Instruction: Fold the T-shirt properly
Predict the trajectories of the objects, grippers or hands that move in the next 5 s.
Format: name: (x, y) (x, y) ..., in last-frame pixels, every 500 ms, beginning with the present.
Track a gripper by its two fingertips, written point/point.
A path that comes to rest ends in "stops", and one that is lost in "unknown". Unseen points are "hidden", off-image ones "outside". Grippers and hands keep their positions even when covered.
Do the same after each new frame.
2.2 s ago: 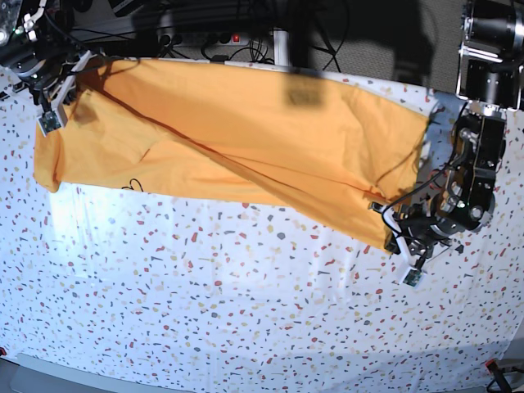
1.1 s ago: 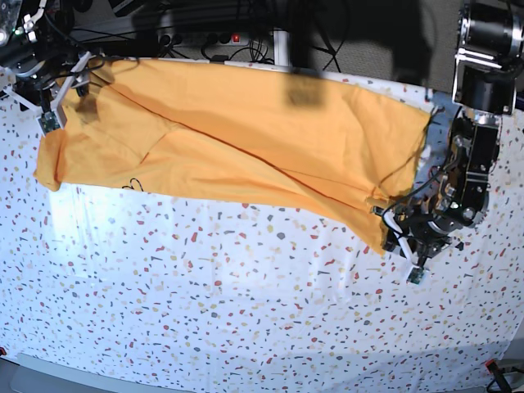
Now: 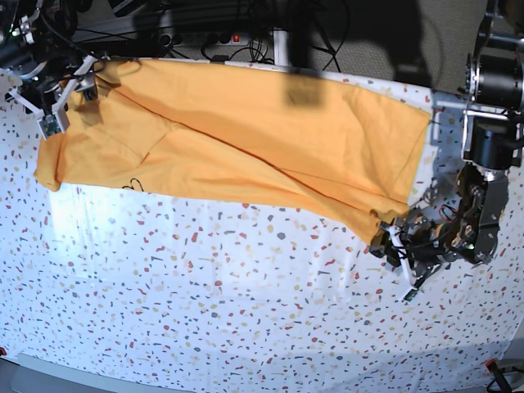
robot's left gripper: (386, 257)/(371, 248) (387, 251)/(373, 242) (385, 237)/(371, 228) (379, 246)/(372, 242) (375, 248)/(364, 241) (383, 238)/(370, 232) (377, 240)/(376, 240) (380, 240)/(380, 240) (402, 196)/(402, 196) (406, 183)/(403, 179) (463, 189)/(449, 179)
robot's right gripper: (96, 103)/(71, 116) (96, 106)/(71, 118) (96, 106)/(71, 118) (96, 106)/(71, 118) (96, 106)/(71, 118) (96, 105)/(70, 117) (96, 105)/(70, 117) (96, 105)/(70, 117) (96, 105)/(70, 117) (94, 106)/(69, 119) (89, 136)/(63, 147)

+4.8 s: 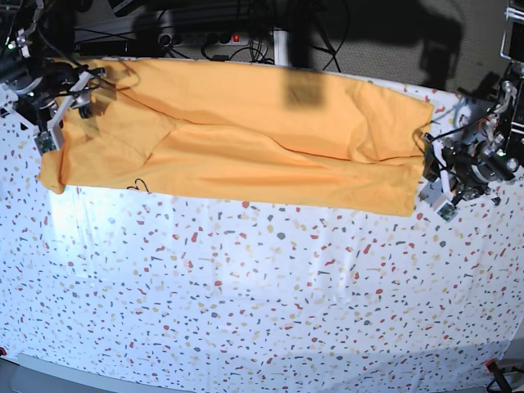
orange T-shirt: (238, 137) (238, 137) (237, 137) (231, 138) (225, 141) (224, 143) (226, 139) (226, 150) (226, 176) (227, 185) (228, 186)
robot's left gripper: (439, 186)/(426, 175) (472, 227)/(456, 220) (380, 201)/(362, 192) (398, 164)/(382, 155) (394, 161)/(379, 152) (395, 172)/(380, 164) (386, 197)/(369, 187) (365, 175)/(349, 168) (372, 208)/(356, 202) (378, 253)/(361, 246) (426, 271)/(397, 261)
robot's right gripper: (92, 121)/(66, 133) (108, 178)/(82, 189) (113, 150)/(90, 156) (89, 128)/(68, 132) (71, 130)/(50, 131) (70, 143)/(49, 143) (85, 182)/(62, 187) (123, 158)/(102, 160) (122, 211)/(102, 209) (105, 234)/(86, 232) (99, 225)/(83, 224)

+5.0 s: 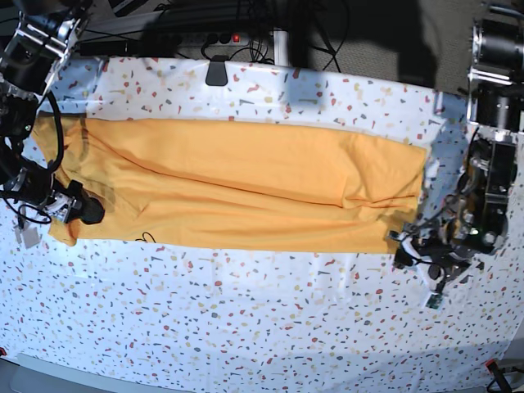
orange T-shirt: (228, 186) (228, 186) (228, 186) (228, 186) (228, 186) (217, 186) (192, 187) (187, 186) (182, 185) stops
robot's left gripper: (426, 271)/(397, 261) (413, 226)/(390, 223) (435, 220)/(412, 220) (406, 196)/(387, 197) (387, 194)/(386, 194) (369, 220)/(368, 220) (279, 219)/(277, 219) (259, 217)/(257, 216) (250, 217)/(234, 209) (254, 216)/(236, 207) (280, 215)/(262, 205)
robot's right gripper: (99, 225)/(83, 224) (98, 213)/(77, 220) (150, 122)/(126, 136) (161, 94)/(136, 108) (161, 94)/(136, 108) (161, 94)/(136, 108) (161, 94)/(136, 108) (164, 95)/(140, 109) (164, 94)/(140, 109) (164, 94)/(140, 109) (75, 192)/(47, 200)

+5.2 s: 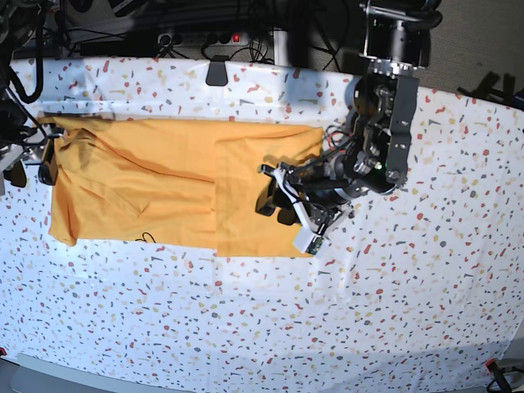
robot's right gripper: (58, 189)/(31, 196) (66, 215)/(39, 222) (73, 211)/(36, 222) (46, 227)/(12, 230) (27, 191)/(8, 180) (60, 183)/(37, 178) (80, 193)/(59, 187) (84, 196)/(67, 187) (62, 196)/(48, 185) (58, 191)/(39, 181) (82, 193)/(65, 181)

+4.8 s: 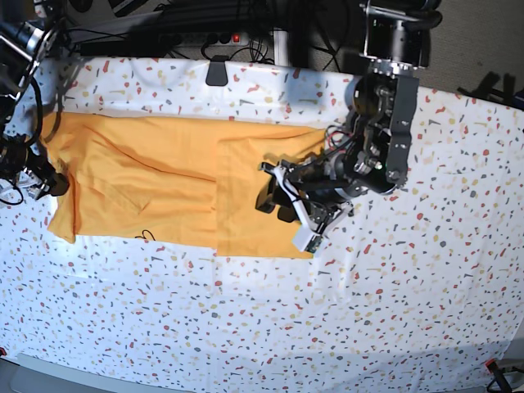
orange T-shirt: (185, 183) (185, 183) (185, 183) (187, 185) (193, 189) (199, 192) (226, 195) (254, 198) (262, 196) (282, 193) (287, 192)
robot's left gripper: (277, 213)/(259, 203) (277, 213)/(259, 203) (277, 213)/(259, 203) (277, 212)/(259, 203) (305, 206)/(288, 195) (303, 194)/(286, 184) (310, 206)/(292, 195) (358, 229)/(337, 219) (358, 228)/(338, 218) (372, 231)/(351, 221) (457, 248)/(436, 241)
robot's right gripper: (70, 193)/(52, 183) (80, 197)/(64, 185) (79, 199)/(64, 187) (82, 182)/(73, 176) (81, 178)/(79, 177) (87, 222)/(86, 221) (173, 228)/(172, 228) (248, 250)/(246, 251) (285, 221)/(283, 222) (321, 223)/(316, 225) (355, 231)/(340, 239)

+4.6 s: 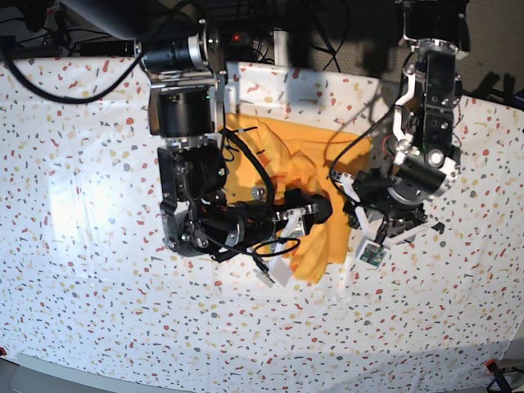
orange T-shirt: (287, 192) (287, 192) (288, 191) (290, 191) (291, 191) (291, 191) (291, 193) (292, 195) (295, 191) (303, 177) (308, 166)
robot's left gripper: (375, 232)/(355, 222) (470, 249)/(449, 243) (477, 248)/(457, 242) (477, 248)/(457, 242) (477, 248)/(457, 242) (389, 250)/(369, 240) (333, 187)/(314, 177) (353, 186)/(336, 178) (359, 209)/(341, 200) (356, 209)/(338, 200) (314, 207)/(296, 198)
robot's right gripper: (328, 221)/(313, 229) (354, 236)/(339, 244) (300, 233)/(280, 244) (366, 196)/(350, 208) (385, 248)/(372, 259) (298, 300)/(276, 309) (254, 252)/(234, 263) (256, 227)/(236, 237) (235, 189)/(217, 200) (250, 132)/(232, 146) (265, 116)/(248, 130)

